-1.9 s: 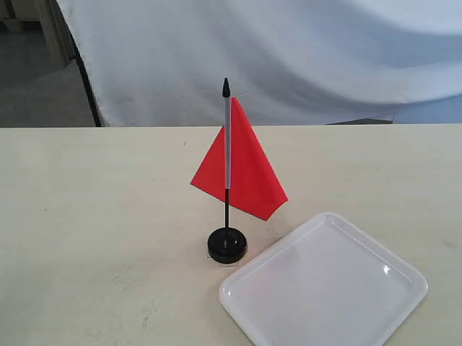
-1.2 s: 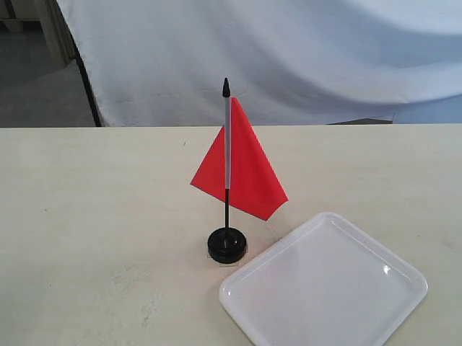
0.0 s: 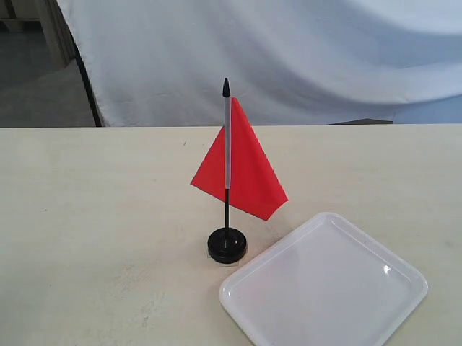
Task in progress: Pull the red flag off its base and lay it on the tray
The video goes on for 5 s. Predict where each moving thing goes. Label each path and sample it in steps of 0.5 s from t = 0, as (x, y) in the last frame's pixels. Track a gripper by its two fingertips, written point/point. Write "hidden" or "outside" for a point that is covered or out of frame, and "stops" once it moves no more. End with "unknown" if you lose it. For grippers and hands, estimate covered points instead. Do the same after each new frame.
red flag on a pole: (238, 165) (238, 165) (238, 165) (238, 165) (238, 165) (232, 163) (224, 158) (223, 145) (260, 138) (309, 135) (311, 183)
robot's right gripper: outside outside outside (366, 150)/(366, 150) (283, 227)/(304, 205) (226, 213)/(251, 192) (214, 194)/(240, 176) (213, 190)/(214, 189) (230, 171)/(231, 169) (322, 147)/(324, 146) (359, 205)/(360, 203)

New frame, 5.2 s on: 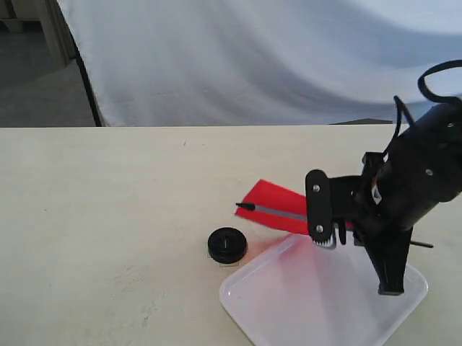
red flag on a pole: (300, 215) (284, 247) (278, 250) (298, 273) (319, 297) (317, 312) (318, 316) (317, 312) stops
robot's right gripper: (361, 235)/(361, 233) (353, 257)/(352, 255) (347, 257)/(346, 255) (382, 271)/(380, 268) (414, 273)/(412, 271) (377, 283)/(376, 281) (366, 293)/(345, 268) (385, 287)/(362, 254) (346, 251)/(346, 251) (354, 200)/(354, 200) (424, 208)/(424, 208)

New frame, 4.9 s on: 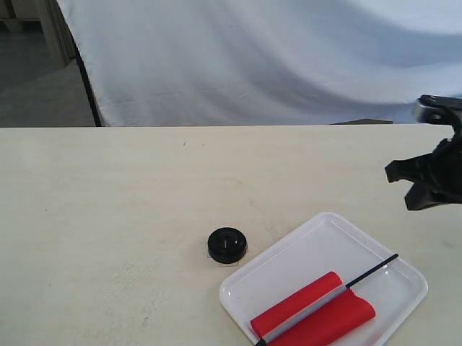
robot's right gripper: (411, 203)/(411, 203) (434, 220)/(434, 220) (442, 215)/(442, 215) outside outside outside outside outside outside outside outside

